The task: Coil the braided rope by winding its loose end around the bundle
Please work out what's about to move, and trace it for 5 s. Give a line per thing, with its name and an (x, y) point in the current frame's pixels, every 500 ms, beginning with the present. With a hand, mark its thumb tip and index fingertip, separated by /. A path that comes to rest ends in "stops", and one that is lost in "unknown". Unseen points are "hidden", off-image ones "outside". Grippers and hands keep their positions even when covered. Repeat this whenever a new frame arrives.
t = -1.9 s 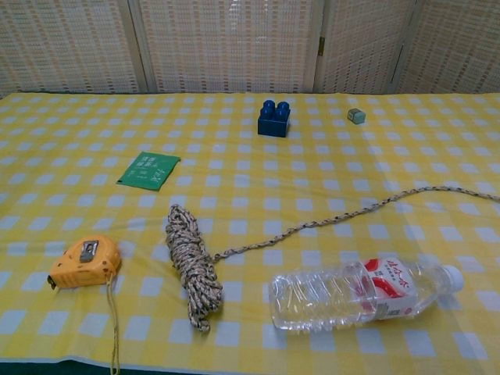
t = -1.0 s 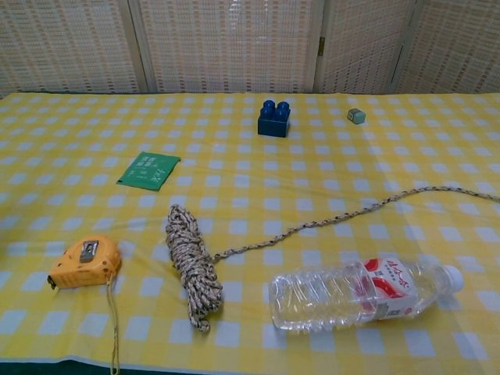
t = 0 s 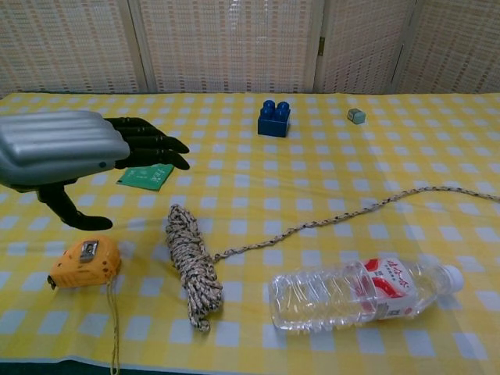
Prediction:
braided rope bundle: (200, 263) (200, 263) (200, 263) (201, 264) (201, 263) (203, 254) (204, 216) (196, 183) stops
left robot hand: (110, 224)/(187, 167) (152, 245)/(222, 202) (165, 251)/(222, 220) (170, 250)/(211, 228) (172, 251)/(200, 235) (173, 247)/(194, 231) (174, 215)/(189, 201) (163, 190)/(172, 173) (161, 187)/(168, 170) stops
right robot hand: outside outside outside outside outside outside outside outside (462, 175)/(442, 160) (423, 183)/(411, 167) (411, 197)/(404, 180)

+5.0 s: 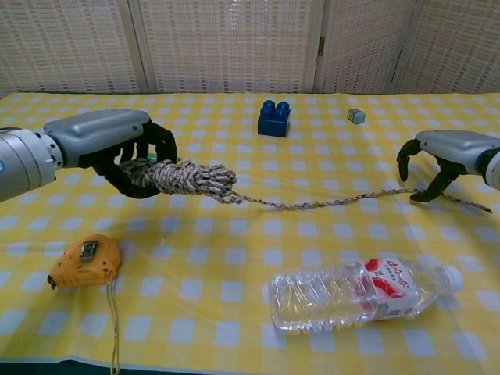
braided rope bundle: (194, 180) (190, 180) (188, 181) (189, 159) (197, 102) (199, 85) (237, 94) (259, 85) (237, 50) (192, 36) (175, 43)
left robot hand: (160, 189)/(167, 172) (157, 189)/(163, 173) (156, 190)/(162, 173) (159, 170)/(162, 153) (171, 123)/(171, 101) (175, 103)/(173, 81) (213, 114)/(211, 89) (236, 110)/(234, 85) (222, 78)/(216, 53) (183, 61)/(175, 34) (159, 71)/(154, 47)
right robot hand: (411, 197)/(404, 180) (404, 193)/(399, 186) (402, 191)/(399, 186) (397, 184)/(395, 178) (367, 145)/(365, 140) (295, 88)/(291, 83) (258, 24)/(254, 18) (281, 16)/(278, 10) (290, 68)/(287, 63) (290, 133)/(286, 129) (273, 142)/(268, 137)

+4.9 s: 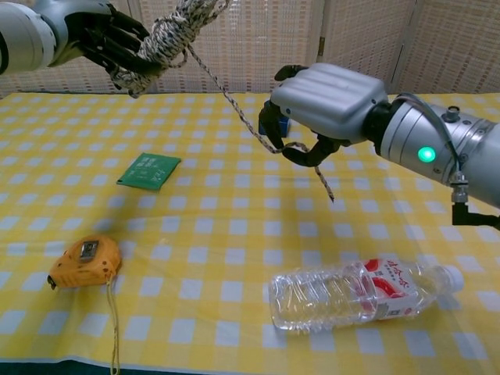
braided rope bundle: (177, 41) (171, 55) (168, 65) (179, 69) (196, 68) (208, 63) (219, 54) (203, 33) (184, 24) (169, 23) (163, 22)
left robot hand: (160, 69)/(155, 45) (154, 80)/(150, 57) (150, 89)/(147, 66) (161, 92)/(159, 67) (175, 92)/(174, 65) (183, 88)/(184, 62) (191, 81)/(192, 53) (187, 58)/(184, 26) (177, 41)/(168, 14) (162, 43)/(155, 11) (156, 44)/(149, 11)
right robot hand: (284, 152)/(279, 148) (231, 101)/(226, 96) (186, 58)/(182, 52) (185, 38)/(182, 31) (205, 26)/(201, 18) (218, 16)/(216, 9) (229, 11)/(229, 4) (241, 30)/(241, 21) (262, 54)/(242, 14) (356, 59)/(328, 2) outside

